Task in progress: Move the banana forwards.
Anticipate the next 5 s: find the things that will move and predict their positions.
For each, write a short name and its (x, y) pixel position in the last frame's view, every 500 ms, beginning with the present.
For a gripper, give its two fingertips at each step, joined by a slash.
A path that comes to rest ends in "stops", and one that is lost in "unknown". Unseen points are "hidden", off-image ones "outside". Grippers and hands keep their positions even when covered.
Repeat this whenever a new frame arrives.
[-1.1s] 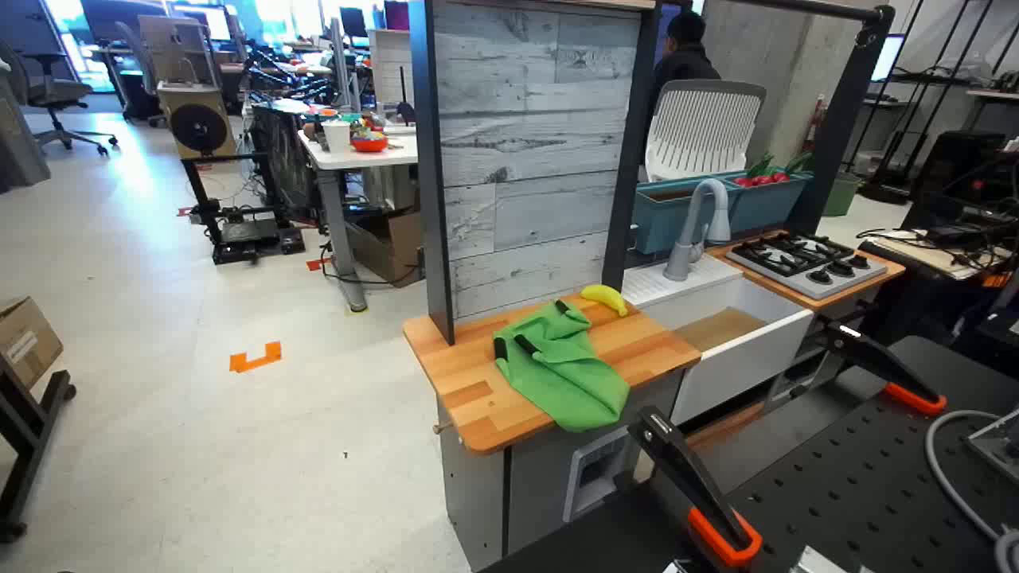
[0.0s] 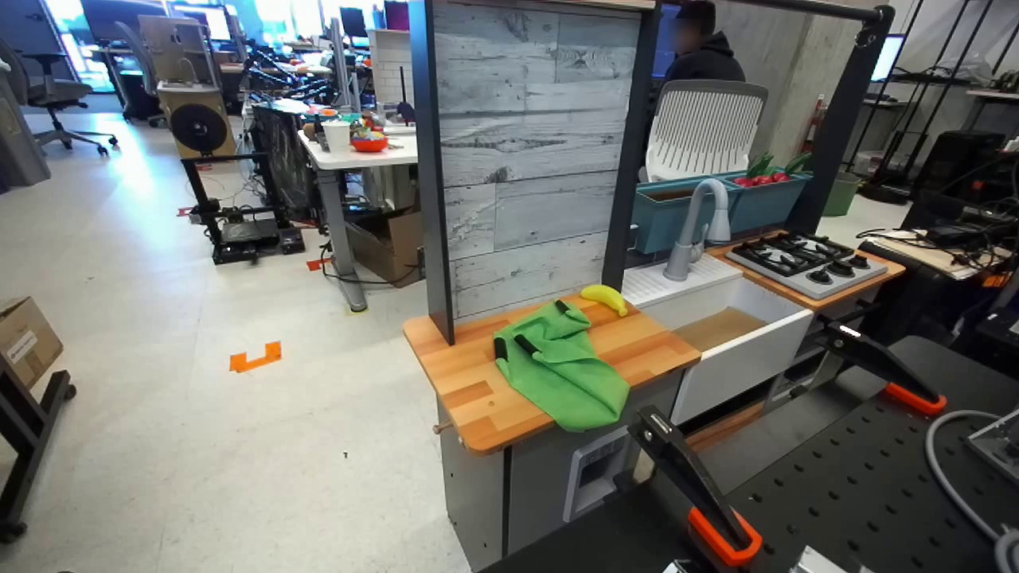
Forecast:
gripper: outside (864, 7)/outside (768, 124)/(699, 121) (703, 190)/(644, 188) (677, 241)/(625, 239) (659, 266)/(610, 264) (645, 291)/(598, 290) (635, 304)/(611, 304) (632, 306)/(620, 307) (634, 306)/(622, 306) (631, 292)/(619, 293)

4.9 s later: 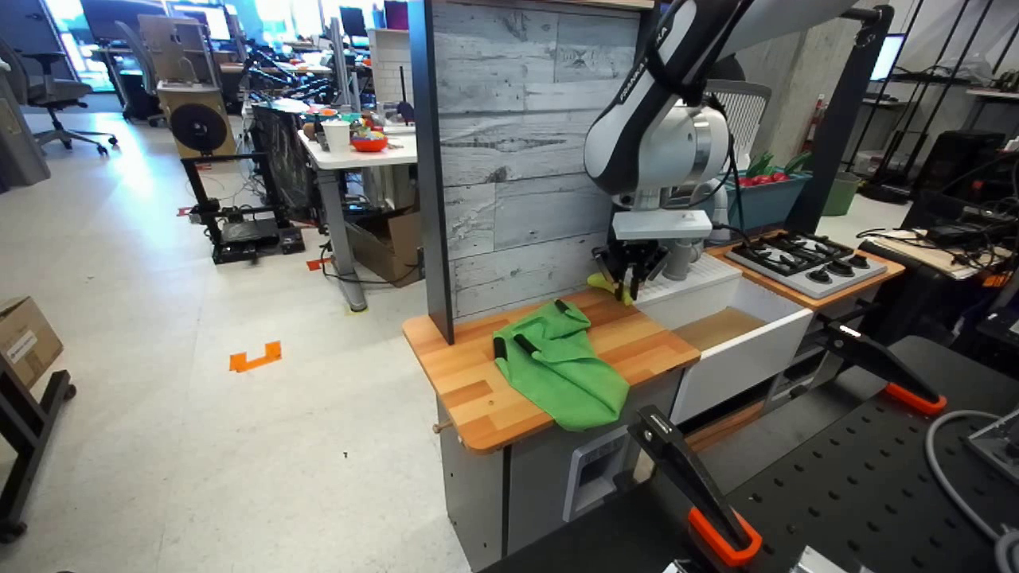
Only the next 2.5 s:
yellow toy banana: (611, 286) (610, 283) (627, 304) (638, 318) (646, 326) (654, 334)
gripper: (632, 297)/(620, 298) (633, 292)/(621, 294) (651, 315)/(640, 318) (668, 329)/(658, 334) (679, 338)/(670, 343) (690, 330)/(664, 346)

